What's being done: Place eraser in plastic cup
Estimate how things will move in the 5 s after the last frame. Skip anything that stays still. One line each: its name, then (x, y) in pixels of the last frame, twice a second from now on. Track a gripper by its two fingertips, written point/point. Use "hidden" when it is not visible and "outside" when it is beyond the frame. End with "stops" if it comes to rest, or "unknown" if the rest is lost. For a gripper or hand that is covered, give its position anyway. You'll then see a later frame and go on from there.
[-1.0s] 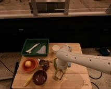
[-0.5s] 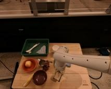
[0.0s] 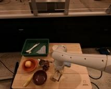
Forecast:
rectangular whiteboard eraser: (57, 76) (57, 75) (57, 74) (58, 74) stops
robot's right gripper: (58, 74)/(58, 73) (60, 74)/(56, 72) (64, 74)/(53, 70) (65, 74)/(53, 69) (65, 73)/(53, 68) stops

